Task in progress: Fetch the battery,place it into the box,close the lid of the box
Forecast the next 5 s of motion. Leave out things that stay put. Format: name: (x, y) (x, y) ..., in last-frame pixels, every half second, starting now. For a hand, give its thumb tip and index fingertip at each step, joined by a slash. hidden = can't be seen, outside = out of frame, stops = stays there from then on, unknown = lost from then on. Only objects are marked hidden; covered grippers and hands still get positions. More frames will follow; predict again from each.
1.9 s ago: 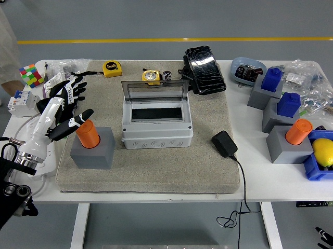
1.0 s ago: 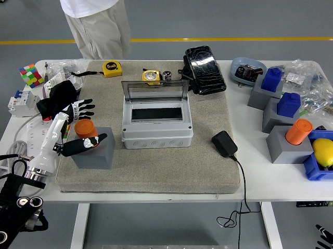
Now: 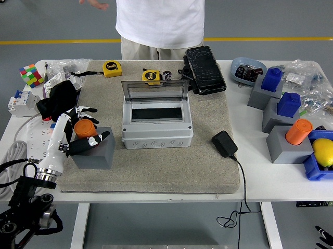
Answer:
orange cylindrical battery: (87, 135) (83, 133) (87, 125) (118, 105) (148, 108) (152, 109) (153, 109) (153, 109) (146, 113) stops
left robot hand: (109, 133)/(97, 110) (105, 125)/(91, 115) (113, 120)/(97, 110) (144, 119)/(133, 96) (164, 127)/(167, 100) (163, 126)/(174, 99) (163, 125)/(175, 99) (161, 124)/(173, 98) (162, 123)/(174, 97) (170, 105)/(174, 76) (171, 98)/(168, 74)
human hand on the left: (108, 6)/(103, 8) (100, 18)/(86, 21) (116, 6)/(109, 10) (112, 21)/(103, 24) (112, 22)/(105, 27) (108, 22)/(101, 28) (109, 20)/(103, 26) (111, 22)/(106, 26) (112, 26)/(107, 31) (183, 6)/(186, 15) (150, 15)/(151, 22)
human hand on the right: outside (190, 76)/(202, 100) (178, 93)/(191, 117) (178, 92)/(191, 115) (178, 93)/(191, 114) (178, 93)/(191, 114) (178, 93)/(191, 114) (178, 93)/(191, 114) (234, 46)/(253, 58) (193, 7)/(190, 16) (177, 53)/(183, 71)

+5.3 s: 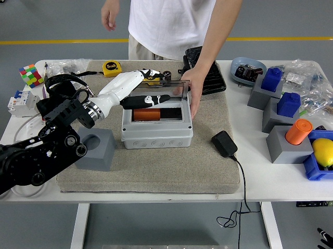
transparent box lid: (156, 90) (155, 97) (155, 106) (156, 109) stops
left robot hand: (170, 97)/(163, 76) (163, 113)/(157, 91) (155, 113)/(152, 94) (124, 85)/(124, 71) (101, 64)/(103, 55) (91, 59)/(93, 54) (86, 62)/(89, 59) (80, 57)/(83, 55) (82, 57)/(86, 54) (86, 57)/(89, 54) (86, 59)/(89, 56)
right robot hand: (325, 234)/(318, 229) (325, 234)/(318, 228) (326, 233)/(318, 228) (327, 233)/(320, 228) (325, 229)/(318, 223) (324, 228)/(317, 222) (326, 231)/(319, 225) (327, 229)/(320, 224) (328, 228)/(321, 222) (330, 228)/(323, 223) (330, 230)/(322, 225)
human hand on the right: (176, 93)/(192, 118) (174, 94)/(191, 119) (174, 93)/(191, 118) (126, 51)/(132, 63) outside outside outside outside outside outside outside

